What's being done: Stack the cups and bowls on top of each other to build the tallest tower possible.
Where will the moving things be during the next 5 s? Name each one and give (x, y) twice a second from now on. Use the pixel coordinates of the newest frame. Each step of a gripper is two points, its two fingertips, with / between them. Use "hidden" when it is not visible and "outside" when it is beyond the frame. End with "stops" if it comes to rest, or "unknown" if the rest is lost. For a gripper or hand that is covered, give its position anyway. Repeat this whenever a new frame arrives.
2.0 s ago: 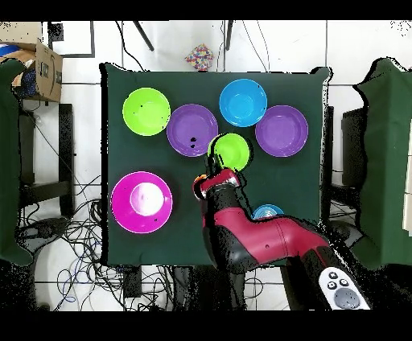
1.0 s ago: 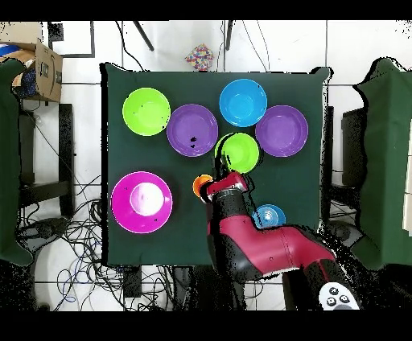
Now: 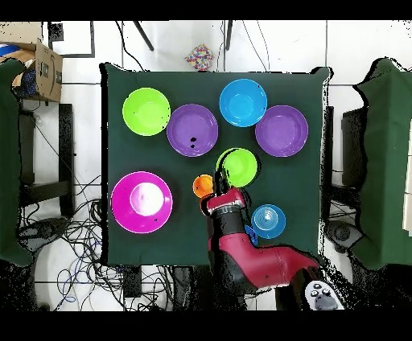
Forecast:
small green bowl: (236, 167) (230, 177) (227, 180) (226, 179) (219, 174) (210, 169) (209, 169) (210, 169) (208, 164) (207, 160) (206, 159)
gripper: (219, 171)/(219, 171) (213, 181)/(213, 181) (209, 185)/(209, 185) (210, 185)/(210, 185) (201, 179)/(201, 179) (192, 174)/(192, 174) (192, 174)/(192, 174) (193, 173)/(193, 173) (190, 168)/(190, 168) (190, 164)/(190, 164) (189, 164)/(189, 164)

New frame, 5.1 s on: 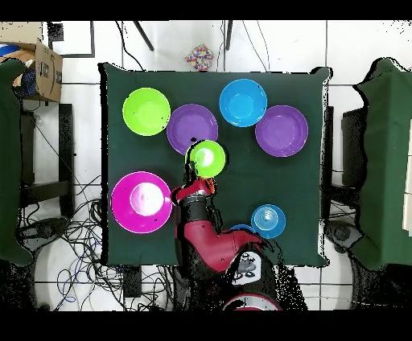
small green bowl: (206, 159) (205, 160) (208, 161) (209, 161) (212, 162) (215, 163) (214, 169) (215, 176) (214, 181) (213, 185) (212, 186)
gripper: (189, 164)/(189, 164) (189, 166)/(189, 166) (192, 166)/(192, 166) (193, 166)/(193, 166) (196, 167)/(196, 167) (198, 168)/(198, 168) (197, 174)/(197, 174) (199, 180)/(199, 180) (198, 185)/(198, 185) (197, 188)/(197, 188) (195, 189)/(195, 189)

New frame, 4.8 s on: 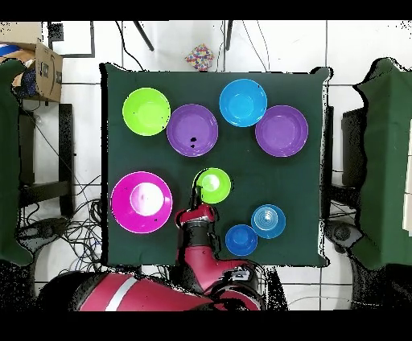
small green bowl: (212, 185) (212, 187) (211, 189) (211, 192) (210, 192) (207, 196) (205, 197) (203, 198) (202, 197) (199, 194) (198, 190)
gripper: (196, 188)/(196, 188) (195, 189)/(195, 189) (195, 192)/(195, 192) (195, 194)/(195, 194) (194, 195)/(194, 195) (190, 199)/(190, 199) (189, 201)/(189, 201) (188, 203)/(188, 203) (186, 202)/(186, 202) (182, 198)/(182, 198) (181, 195)/(181, 195)

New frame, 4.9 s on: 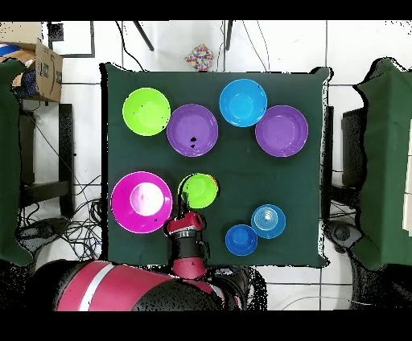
small green bowl: (198, 190) (198, 190) (198, 189) (199, 187) (201, 184) (200, 181) (200, 178) (203, 176) (207, 175) (210, 178) (209, 181)
gripper: (181, 195)/(181, 195) (181, 194)/(181, 194) (182, 193)/(182, 193) (183, 191)/(183, 191) (184, 188)/(184, 188) (184, 185)/(184, 185) (184, 182)/(184, 182) (186, 180)/(186, 180) (191, 179)/(191, 179) (195, 182)/(195, 182) (194, 187)/(194, 187)

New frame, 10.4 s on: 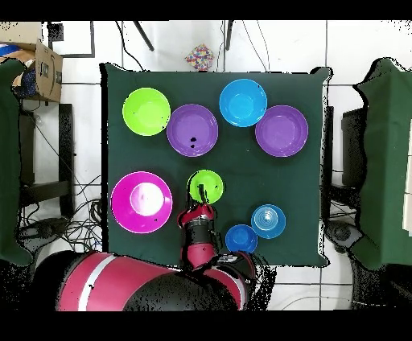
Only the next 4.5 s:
gripper: (189, 192)/(199, 187) (187, 186)/(197, 181) (187, 183)/(197, 179) (187, 183)/(198, 178) (187, 183)/(198, 178) (187, 182)/(198, 178) (188, 183)/(199, 179) (190, 187)/(201, 182) stops

